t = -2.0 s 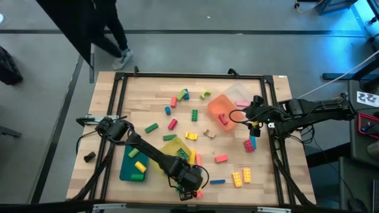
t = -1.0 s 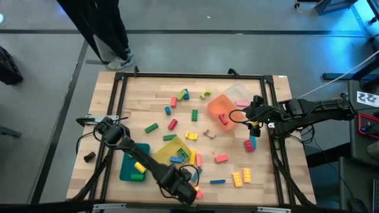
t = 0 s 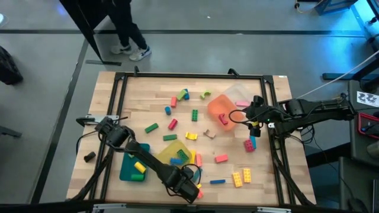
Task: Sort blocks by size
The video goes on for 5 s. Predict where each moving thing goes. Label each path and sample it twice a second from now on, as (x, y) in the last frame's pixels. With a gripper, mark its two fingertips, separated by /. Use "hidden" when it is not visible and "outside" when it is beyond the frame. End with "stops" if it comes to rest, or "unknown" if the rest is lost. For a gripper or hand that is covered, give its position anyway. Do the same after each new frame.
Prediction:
yellow container: (172, 159) (169, 160) (169, 161) (169, 161) (169, 161) (169, 161) (169, 161) (172, 162) (176, 163) (169, 166) (164, 167)
green studded brick: (182, 156) (180, 156) (176, 155) (174, 154) (172, 153) (170, 154) (170, 154) (170, 155) (169, 157) (164, 160) (161, 161)
green studded brick: hidden hidden hidden hidden (179, 164) (180, 156) (181, 154) (179, 155) (176, 157) (172, 158) (169, 159)
narrow blue brick: (176, 161) (174, 163) hidden hidden (173, 165) (173, 165) (173, 164) (173, 165) (174, 165) (172, 167) (171, 168)
blue studded brick: hidden hidden (169, 174) (169, 174) (169, 174) (169, 174) (169, 174) (172, 174) (176, 175) (172, 177) (169, 179)
robot's left gripper: (181, 185)/(187, 191) (182, 187)/(185, 191) (186, 186)/(188, 190) (176, 166)/(178, 171) (175, 154)/(177, 162) (185, 143)/(184, 150) (188, 140)/(188, 147) (182, 143)/(179, 150) (174, 143)/(174, 144) (172, 147)/(172, 147) (164, 147)/(164, 147)

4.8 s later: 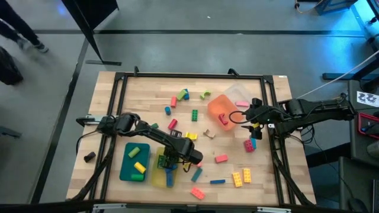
robot's left gripper: (167, 148)/(167, 148) (165, 146)/(165, 147) (166, 142)/(166, 146) (167, 113)/(168, 117) (155, 105)/(157, 109) (155, 107)/(156, 111) (152, 110)/(153, 113) (152, 110)/(154, 114) (152, 110)/(153, 114) (151, 105)/(153, 109) (150, 102)/(152, 105)
robot's right gripper: (241, 127)/(242, 115) (241, 127)/(242, 115) (241, 127)/(242, 115) (243, 136)/(241, 125) (232, 145)/(229, 134) (226, 160)/(223, 149) (221, 164)/(218, 152) (219, 160)/(219, 154) (219, 143)/(221, 138) (230, 119)/(230, 113) (230, 111)/(230, 106)

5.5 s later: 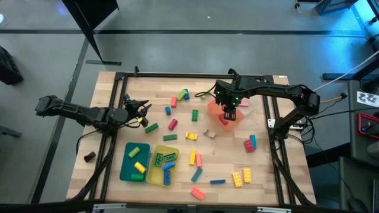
blue cylinder: (168, 111) (168, 111) (168, 111) (168, 111) (168, 111) (168, 111) (168, 111) (168, 111) (156, 127) (144, 144) (140, 152)
robot's left gripper: (149, 101)/(151, 104) (149, 101)/(152, 104) (150, 102)/(152, 105) (153, 107)/(157, 111) (159, 107)/(164, 114) (165, 109)/(169, 115) (168, 107)/(172, 113) (170, 107)/(172, 110) (170, 107)/(171, 111) (151, 146)/(150, 149) (137, 151)/(137, 155)
robot's right gripper: (226, 111)/(227, 106) (224, 113)/(226, 105) (209, 110)/(211, 101) (203, 107)/(205, 99) (201, 106)/(203, 98) (200, 105)/(202, 97) (198, 104)/(200, 96) (198, 104)/(200, 95) (197, 118)/(197, 109) (196, 134)/(196, 124) (195, 138)/(196, 128)

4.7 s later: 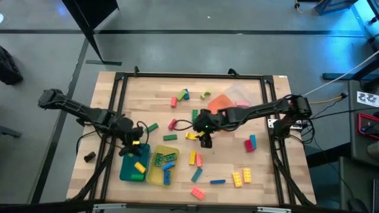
yellow arch block: (191, 136) (191, 136) (191, 136) (191, 136) hidden hidden hidden (224, 108) stops
robot's left gripper: (143, 152)/(142, 156) (137, 150)/(138, 154) (138, 149)/(138, 154) (139, 149)/(139, 153) (146, 149)/(145, 153) (155, 141)/(153, 147) (157, 131)/(157, 137) (156, 122)/(158, 128) (153, 123)/(155, 129) (152, 126)/(154, 131) (152, 129)/(153, 132)
robot's right gripper: (195, 136)/(196, 127) (195, 139)/(197, 130) (195, 141)/(196, 132) (195, 140)/(195, 135) (199, 137)/(199, 131) (212, 124)/(211, 117) (223, 107)/(223, 100) (223, 106)/(224, 99) (217, 106)/(218, 99) (208, 107)/(210, 100) (210, 108)/(211, 100)

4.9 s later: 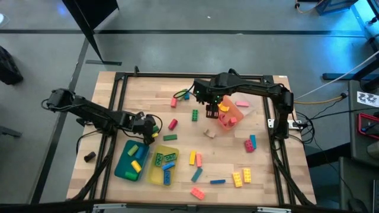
green bar block: (152, 130) (153, 130) (153, 130) (153, 131) (163, 129) (173, 126) (178, 125) (178, 125) (183, 124) hidden hidden
robot's left gripper: (152, 129)/(153, 132) (151, 128)/(153, 134) (151, 129)/(153, 133) (154, 129)/(155, 133) (163, 127)/(164, 130) (174, 124)/(174, 127) (178, 125)/(177, 129) (179, 125)/(179, 129) (180, 118)/(180, 124) (180, 113)/(180, 120) (167, 118)/(168, 124)
robot's right gripper: (210, 108)/(211, 101) (210, 108)/(211, 100) (210, 108)/(211, 100) (210, 108)/(211, 100) (202, 115)/(202, 107) (188, 125)/(184, 117) (184, 128)/(179, 120) (183, 126)/(181, 122) (187, 122)/(186, 120) (216, 101)/(215, 98) (238, 87)/(239, 84)

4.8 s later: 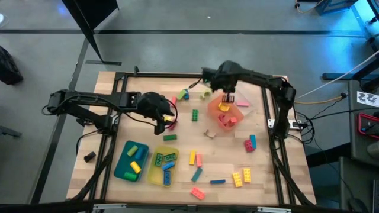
red cylinder: (173, 124) (173, 124) (173, 124) hidden hidden (153, 133) (137, 146) (137, 157) stops
robot's left gripper: (174, 115)/(175, 122) (161, 119)/(162, 125) (168, 117)/(170, 123) (172, 120)/(175, 126) (171, 124)/(172, 127) (154, 129)/(155, 133) (131, 144)/(131, 149) (129, 143)/(130, 151) (153, 141)/(152, 148) (157, 133)/(155, 140) (158, 131)/(156, 139)
robot's right gripper: (231, 88)/(232, 85) (240, 91)/(241, 89) (241, 94)/(242, 91) (240, 95)/(242, 90) (240, 91)/(241, 87) (219, 103)/(220, 99) (202, 121)/(202, 117) (202, 128)/(202, 122) (215, 128)/(217, 120) (212, 136)/(215, 129) (207, 135)/(211, 128)

